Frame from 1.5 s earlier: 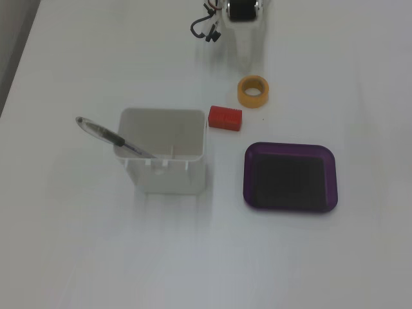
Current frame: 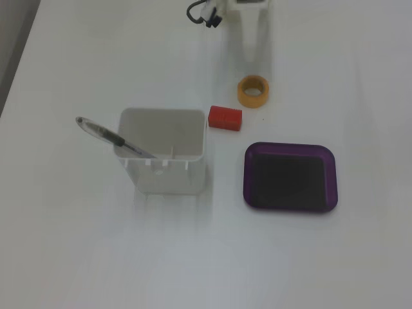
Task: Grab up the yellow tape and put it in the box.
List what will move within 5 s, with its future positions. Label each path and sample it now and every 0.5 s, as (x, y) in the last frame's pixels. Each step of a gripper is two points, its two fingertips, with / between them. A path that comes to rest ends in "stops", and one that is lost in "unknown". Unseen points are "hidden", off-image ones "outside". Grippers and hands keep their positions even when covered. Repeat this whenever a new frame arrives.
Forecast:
yellow tape roll: (253, 91) (254, 92) (255, 88) (279, 82) (337, 85) (314, 147) (316, 164) (310, 170) (309, 173) stops
white robot gripper: (250, 61)/(250, 55) (256, 92)/(257, 71) (256, 89)/(257, 73) (280, 80)/(279, 74) (336, 84)/(333, 78) (314, 145)/(312, 137) (316, 162)/(315, 153) (315, 173)/(315, 155) (307, 140)/(305, 116) (286, 48)/(283, 32) (249, 47)/(249, 28)

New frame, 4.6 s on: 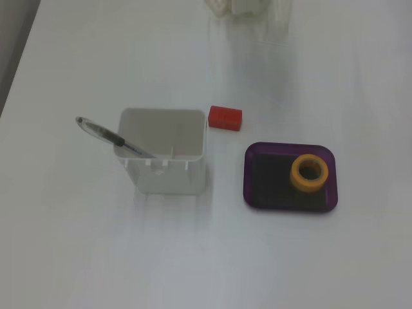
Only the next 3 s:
white robot gripper: (281, 30)/(278, 15) (241, 51)/(242, 31) (231, 77)/(233, 62) (232, 67)/(233, 63) stops

